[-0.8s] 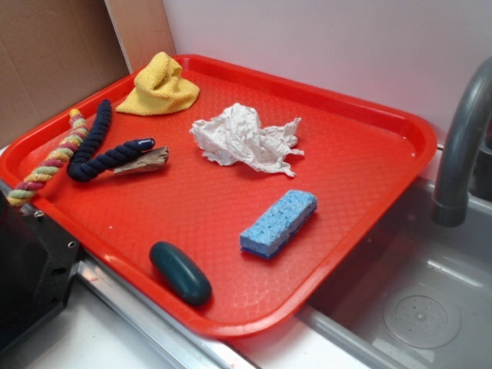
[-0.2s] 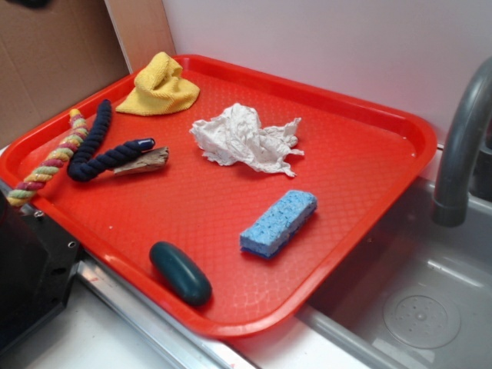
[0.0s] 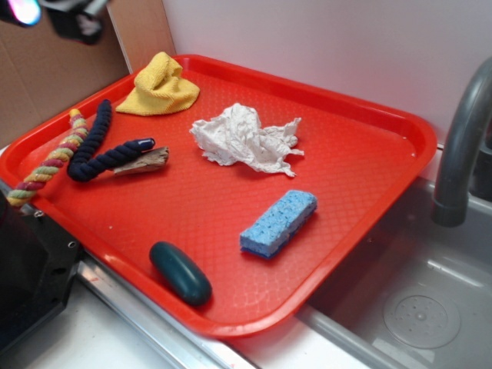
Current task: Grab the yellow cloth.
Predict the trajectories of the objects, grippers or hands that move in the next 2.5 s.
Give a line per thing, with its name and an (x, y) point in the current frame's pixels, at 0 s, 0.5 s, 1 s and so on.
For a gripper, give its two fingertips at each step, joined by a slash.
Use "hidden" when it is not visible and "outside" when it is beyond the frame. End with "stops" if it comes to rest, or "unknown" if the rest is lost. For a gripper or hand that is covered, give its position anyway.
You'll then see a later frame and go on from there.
robot's right gripper: (38, 28)/(91, 41) (111, 64)/(163, 63) (125, 79)/(174, 77) (125, 79)/(174, 77) (142, 92)/(185, 90) (165, 88)/(190, 87)

